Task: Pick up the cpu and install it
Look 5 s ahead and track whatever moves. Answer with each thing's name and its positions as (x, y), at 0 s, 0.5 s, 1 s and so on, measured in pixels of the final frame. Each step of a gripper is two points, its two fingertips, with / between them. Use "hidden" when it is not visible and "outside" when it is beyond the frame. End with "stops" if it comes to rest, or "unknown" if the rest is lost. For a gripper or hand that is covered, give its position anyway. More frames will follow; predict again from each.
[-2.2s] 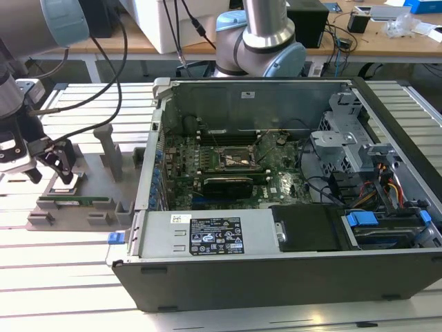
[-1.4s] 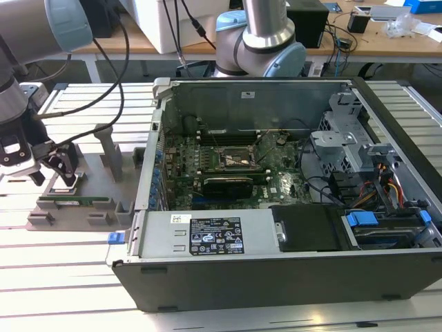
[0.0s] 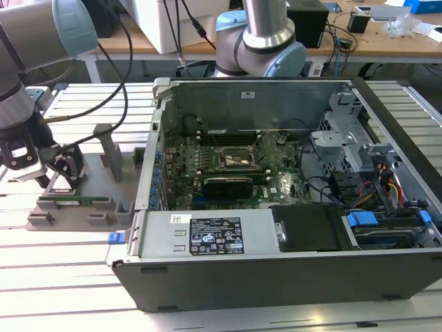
gripper: (73, 185)/(45, 185) (76, 187)/(48, 186) (78, 186)/(51, 185) (80, 181)/(52, 180) (77, 182)/(49, 182) (77, 183)/(50, 183) (78, 184)/(51, 184) (78, 184)/(51, 184) (75, 185)/(54, 185) (75, 183)/(53, 183) (72, 176)/(50, 176)

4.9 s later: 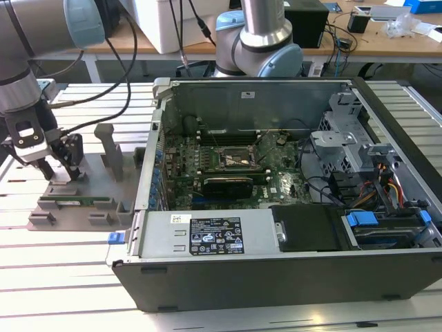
silver square CPU: (61, 177) (58, 172) (56, 170) (54, 167) (51, 163) (49, 159) (47, 156) (44, 152) (41, 147) (38, 141) (36, 138)
gripper: (72, 177)/(50, 177) (70, 172)/(48, 172) (68, 169)/(46, 169) (66, 165)/(43, 165) (64, 162)/(41, 162) (63, 158)/(39, 158) (61, 155)/(37, 155) (58, 150)/(34, 150) (56, 144)/(31, 144) (54, 140)/(28, 140) (51, 136)/(26, 136)

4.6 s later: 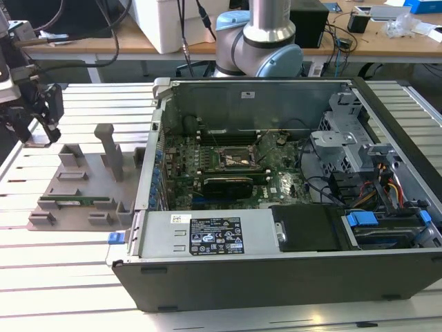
silver square CPU: (37, 140) (35, 137) (33, 133) (30, 127) (26, 120) (22, 112) (18, 105) (14, 98) (13, 93) (26, 93) (40, 93)
gripper: (53, 140)/(28, 140) (51, 135)/(25, 135) (49, 132)/(23, 132) (47, 127)/(20, 127) (44, 122)/(17, 121) (40, 115)/(13, 115) (36, 106)/(8, 106) (30, 95)/(1, 95) (30, 94)/(1, 94) (42, 94)/(13, 94) (58, 94)/(29, 94)

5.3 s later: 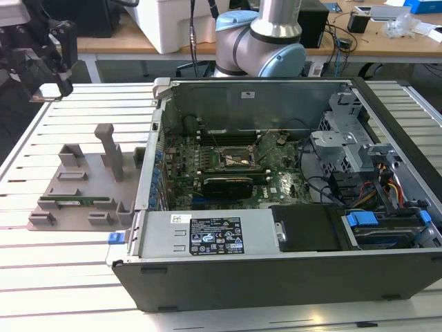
silver square CPU: (48, 93) (65, 92) (79, 92) (86, 92) (93, 91) (104, 91) (115, 91) (124, 91) (132, 91) (140, 91) (146, 91)
gripper: (66, 94)/(37, 94) (81, 94)/(53, 94) (96, 94)/(68, 94) (105, 94)/(76, 94) (113, 94)/(84, 94) (122, 94)/(94, 94) (131, 94)/(103, 93) (141, 94)/(113, 93) (148, 93)/(120, 93) (157, 93)/(129, 93) (164, 94)/(136, 93)

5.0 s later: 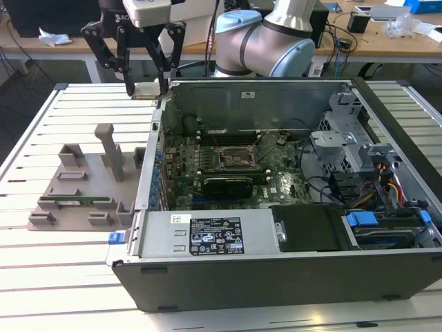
silver square CPU: (146, 91) (153, 91) (162, 93) (171, 96) (183, 100) (194, 103) (204, 106) (211, 108) (218, 109) (225, 110) (230, 111)
gripper: (164, 94)/(136, 93) (170, 94)/(142, 94) (176, 96)/(149, 96) (185, 99)/(158, 99) (196, 101)/(169, 101) (208, 105)/(182, 105) (216, 109)/(191, 109) (223, 110)/(198, 110) (229, 111)/(205, 111) (236, 113)/(212, 112) (241, 114)/(217, 113)

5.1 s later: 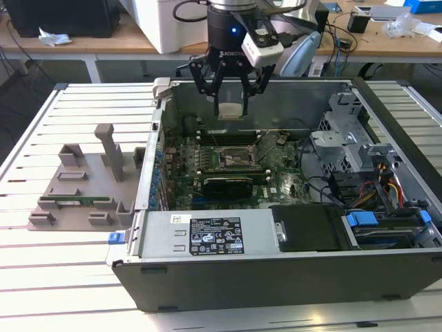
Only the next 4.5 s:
silver square CPU: (231, 111) (235, 112) (239, 112) (241, 112) (243, 114) (243, 117) (242, 119) (242, 121) (242, 124) (242, 125)
gripper: (242, 114)/(218, 113) (246, 114)/(223, 114) (249, 114)/(226, 114) (252, 114)/(229, 114) (255, 115)/(232, 115) (253, 120)/(231, 119) (253, 122)/(231, 122) (253, 123)/(231, 123) (252, 125)/(231, 125) (252, 128)/(231, 128)

